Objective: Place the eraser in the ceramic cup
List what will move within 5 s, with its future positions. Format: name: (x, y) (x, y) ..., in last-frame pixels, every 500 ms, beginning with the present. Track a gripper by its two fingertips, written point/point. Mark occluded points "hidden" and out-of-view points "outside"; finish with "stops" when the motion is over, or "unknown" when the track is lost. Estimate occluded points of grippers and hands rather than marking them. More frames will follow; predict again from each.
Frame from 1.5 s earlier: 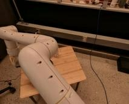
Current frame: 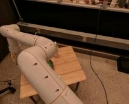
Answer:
robot's right gripper: (21, 62)/(22, 61) (23, 60)/(23, 60) (22, 60)/(23, 60) (23, 62)/(24, 62) (22, 61)/(23, 61) (22, 58)/(23, 58) (21, 57)/(22, 57) (22, 58)/(22, 58) (24, 57)/(25, 57) stops

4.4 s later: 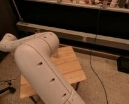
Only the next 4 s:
robot's right gripper: (25, 58)/(26, 58) (24, 58)/(25, 58) (24, 58)/(25, 58) (24, 58)/(25, 58) (24, 58)/(25, 58) (19, 59)/(27, 58) (19, 57)/(32, 54) (17, 58)/(30, 54) (16, 58)/(29, 55)

